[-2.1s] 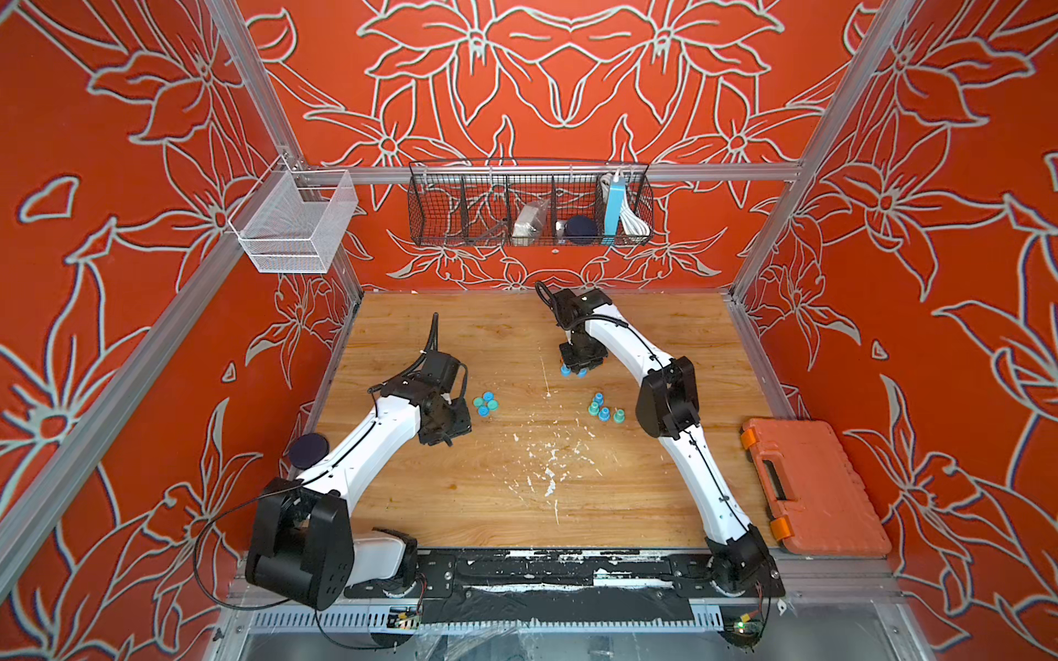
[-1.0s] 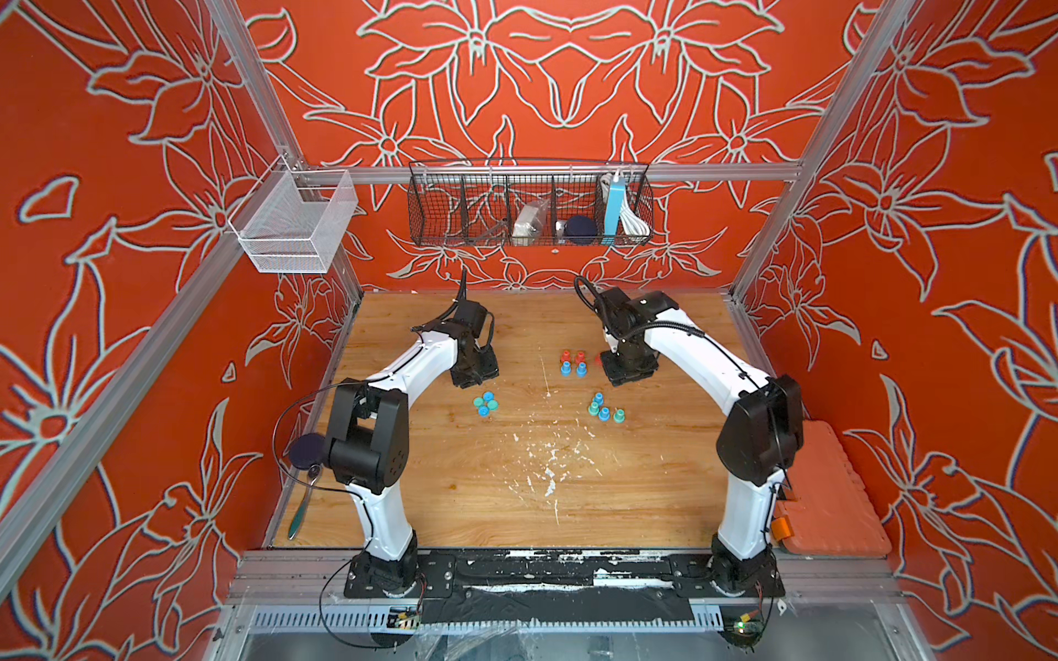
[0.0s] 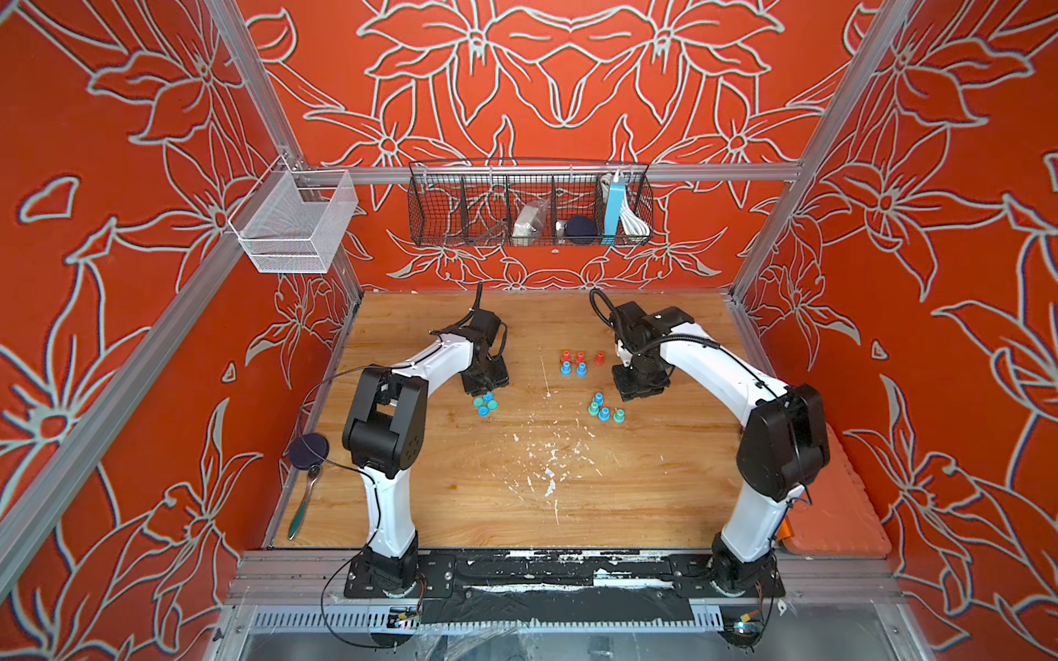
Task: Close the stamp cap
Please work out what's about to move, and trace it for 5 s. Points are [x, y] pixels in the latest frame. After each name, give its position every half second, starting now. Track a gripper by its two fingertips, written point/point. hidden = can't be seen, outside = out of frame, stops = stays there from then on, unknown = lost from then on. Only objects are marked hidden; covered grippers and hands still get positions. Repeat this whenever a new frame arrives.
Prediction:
small blue stamp cap: [488, 397] hidden hidden hidden hidden [550, 418] stops
small blue stamp: [597, 397] [597, 397] [597, 397] [597, 397] [597, 397] [597, 397] [597, 397] [597, 397] [597, 397] [592, 390] [570, 380]
left gripper: [484, 397]/[493, 393] [498, 397]/[506, 395] [511, 398]/[520, 396] [529, 407]/[538, 406] [547, 418]/[557, 418] [544, 408]/[560, 410] [509, 407]/[523, 407] [492, 416]/[505, 411] [478, 428]/[491, 416] [474, 428]/[487, 416] [469, 426]/[483, 415]
right gripper: [627, 400]/[641, 397] [630, 400]/[644, 397] [633, 400]/[647, 397] [635, 401]/[650, 398] [638, 403]/[653, 400] [638, 402]/[653, 398] [623, 395]/[638, 391] [608, 395]/[622, 392] [593, 397]/[605, 395] [587, 389]/[597, 387] [565, 378]/[575, 377]

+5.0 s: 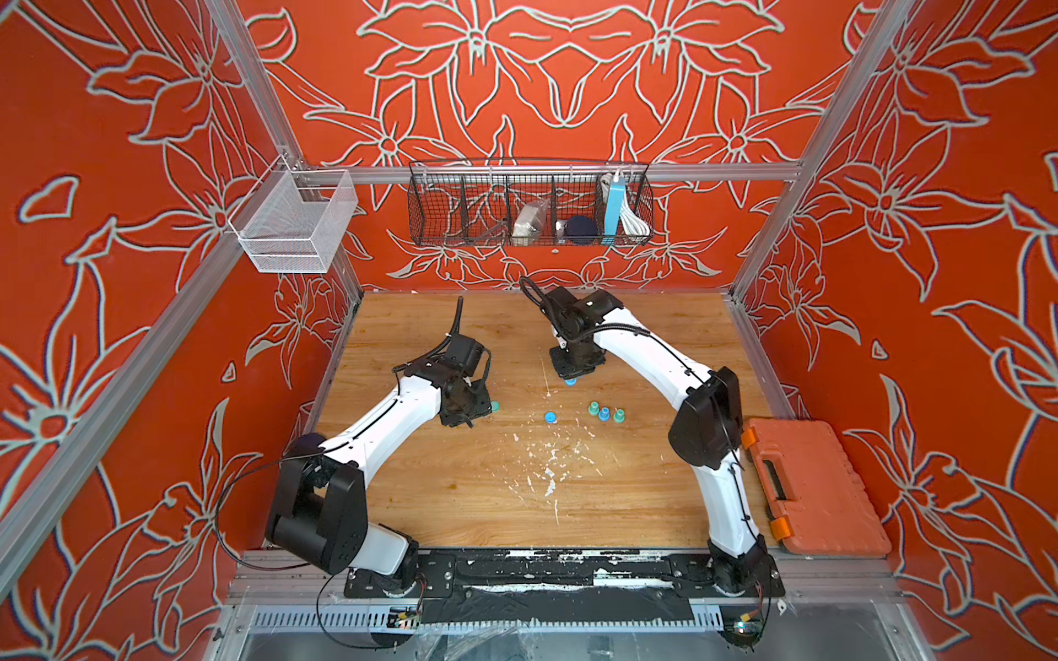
small blue stamp cap: [550, 418] [550, 418] [550, 418] [550, 418] [550, 418] [552, 417] [557, 414] [562, 410] [590, 392] [593, 385] [595, 379]
small blue stamp: [570, 380] [563, 392] [556, 404] [550, 413] [550, 413] [552, 413] [557, 410] [562, 407] [589, 388] [592, 382] [594, 375]
right gripper: [565, 378]/[575, 377] [558, 390]/[568, 388] [551, 401]/[561, 399] [546, 410]/[555, 408] [546, 410]/[555, 408] [547, 411]/[556, 409] [552, 408]/[562, 406] [557, 405]/[567, 403] [584, 387]/[593, 385] [587, 381]/[596, 379] [589, 375]/[599, 372]

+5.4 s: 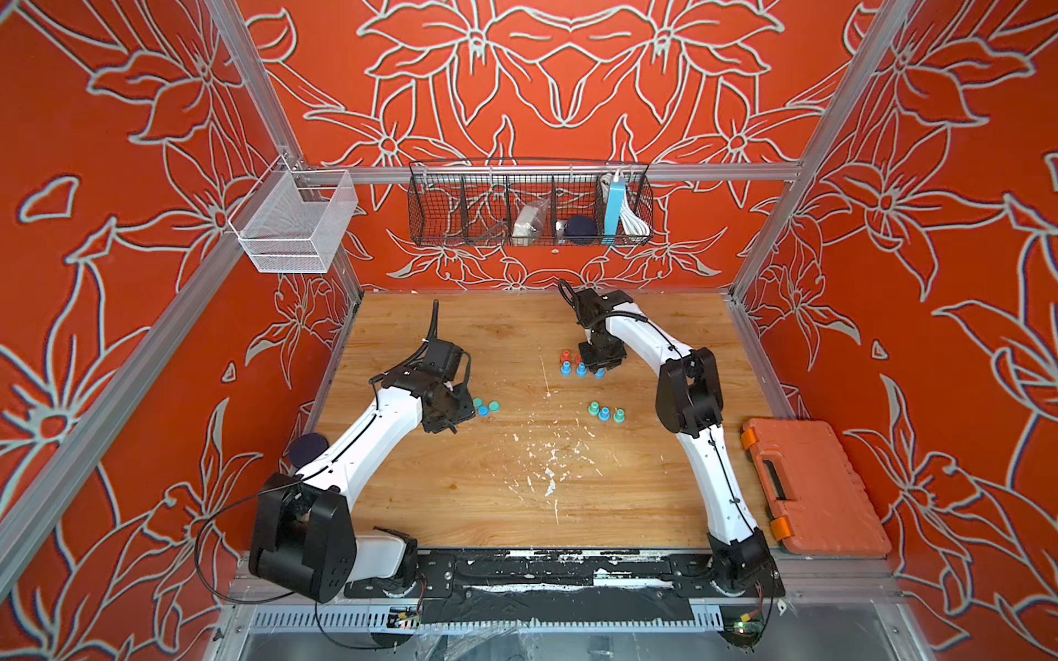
small blue stamp cap: [597, 373] [601, 376] [610, 382] [616, 382] [618, 381] hidden hidden hidden hidden [563, 359] [537, 377]
small blue stamp: [597, 370] [599, 373] [610, 377] [616, 378] [618, 377] hidden hidden hidden hidden [565, 362] [538, 379]
left gripper: [455, 433]/[468, 420] [455, 430]/[468, 416] [456, 426]/[469, 413] [455, 428]/[469, 415] [455, 428]/[469, 415] [454, 431]/[469, 418] [453, 437]/[468, 424] [453, 441]/[468, 428] [453, 439]/[468, 426] [457, 433]/[471, 419] [484, 409]/[495, 395]
right gripper: [592, 370]/[602, 367] [596, 366]/[609, 363] [603, 370]/[616, 369] [610, 374]/[621, 373] [613, 374]/[623, 372] [607, 370]/[616, 368] [597, 364]/[605, 361] [593, 358]/[600, 354] [603, 356]/[610, 351] [560, 364]/[570, 359] [534, 382]/[543, 375]

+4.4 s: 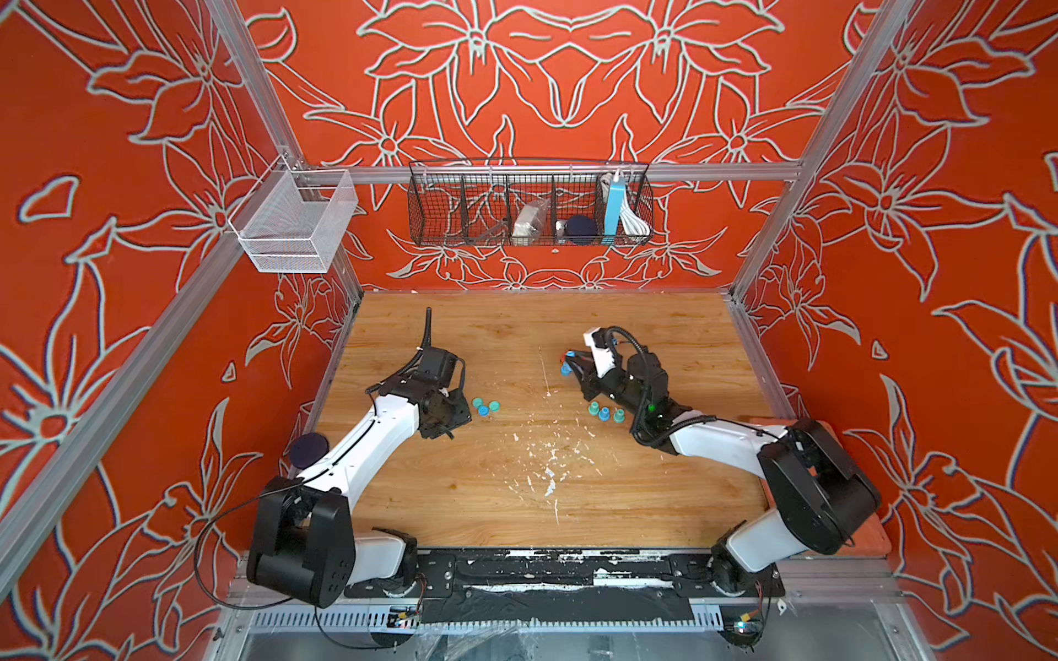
small blue stamp cap: [570, 354] [536, 382] [540, 359] [545, 336] [532, 329] [517, 342] [517, 346] stops
small blue stamp: [572, 357] [537, 383] [542, 360] [547, 337] [535, 329] [520, 341] stops
left gripper: [451, 438]/[466, 423] [481, 415]/[493, 402] [495, 388]/[502, 369] [509, 361]/[512, 337] [516, 352]/[517, 327] [520, 353]/[523, 330] [520, 354]/[524, 331] [519, 354]/[523, 333] [519, 355]/[524, 337] stops
right gripper: [567, 359]/[577, 354] [532, 387]/[542, 380] [541, 364]/[548, 354] [549, 341]/[553, 328] [537, 334]/[541, 319] [522, 346]/[527, 333] stops

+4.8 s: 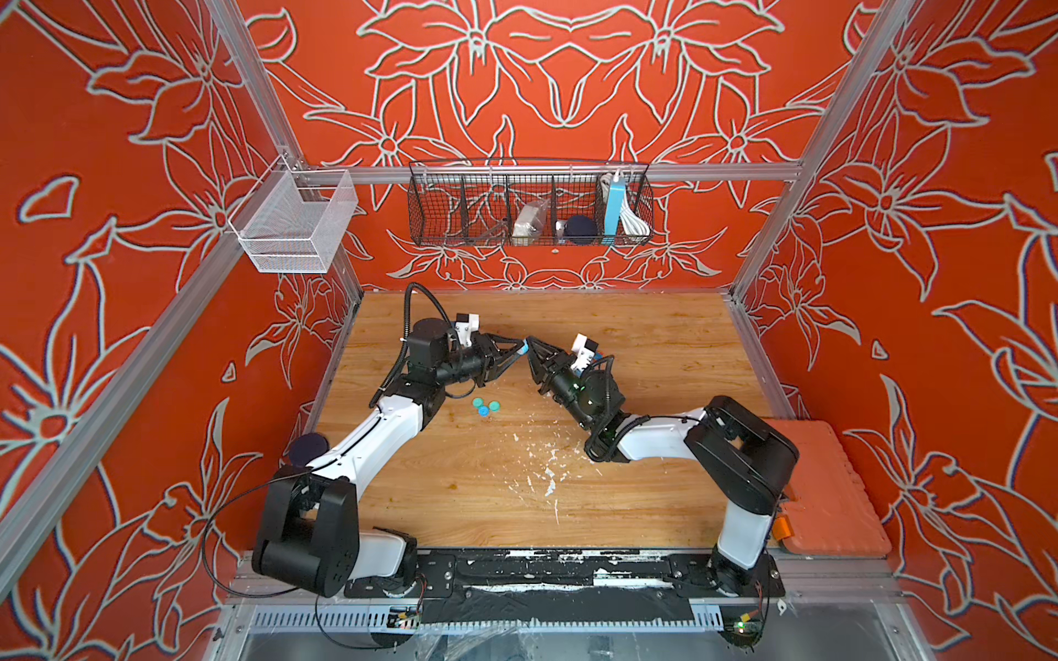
small blue stamp cap: [521, 350] [521, 351] [520, 353] [518, 373] [520, 384] [521, 385] [522, 385] [524, 380] [563, 377] [614, 379] [618, 374]
small blue stamp: [524, 349] [524, 349] [524, 349] [524, 368] [526, 379] [527, 381] [526, 381] [527, 377] [565, 373] [614, 375] [618, 371]
left gripper: [521, 354]/[524, 344] [520, 355]/[523, 345] [518, 356]/[521, 346] [516, 378]/[520, 368] [518, 387]/[520, 378] [519, 388]/[521, 378] [519, 388]/[521, 378] [517, 390]/[521, 375] [502, 392]/[517, 373] [485, 393]/[507, 378] [480, 392]/[502, 380]
right gripper: [527, 352]/[527, 339] [527, 352]/[528, 339] [533, 350]/[535, 339] [554, 352]/[553, 342] [552, 384]/[553, 375] [543, 391]/[543, 383] [534, 386]/[533, 378] [530, 378]/[529, 370] [565, 372]/[568, 368] [610, 371]/[619, 372] [613, 368]/[623, 368]

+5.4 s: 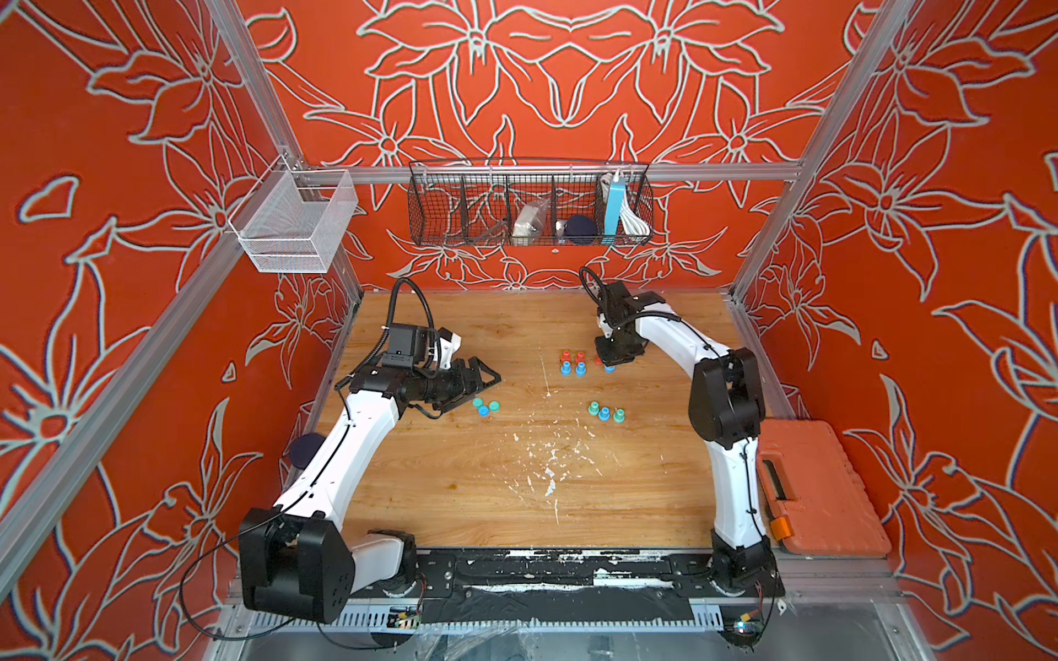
small teal stamp cap: [494, 405] [494, 405] [494, 405] [494, 405] [494, 405] [494, 405] hidden hidden hidden [526, 415] [526, 415]
left gripper: [479, 392]/[501, 380] [479, 392]/[501, 380] [479, 393]/[501, 382] [477, 395]/[499, 384] [484, 399]/[508, 386] [493, 404]/[522, 391] [493, 407]/[520, 395] [493, 408]/[518, 397] [504, 409]/[529, 399] [527, 408]/[553, 398] [522, 393]/[550, 387]
right gripper: [605, 365]/[615, 364] [600, 369]/[610, 367] [598, 367]/[611, 365] [599, 364]/[612, 363] [609, 373]/[622, 370] [621, 387]/[634, 383] stops

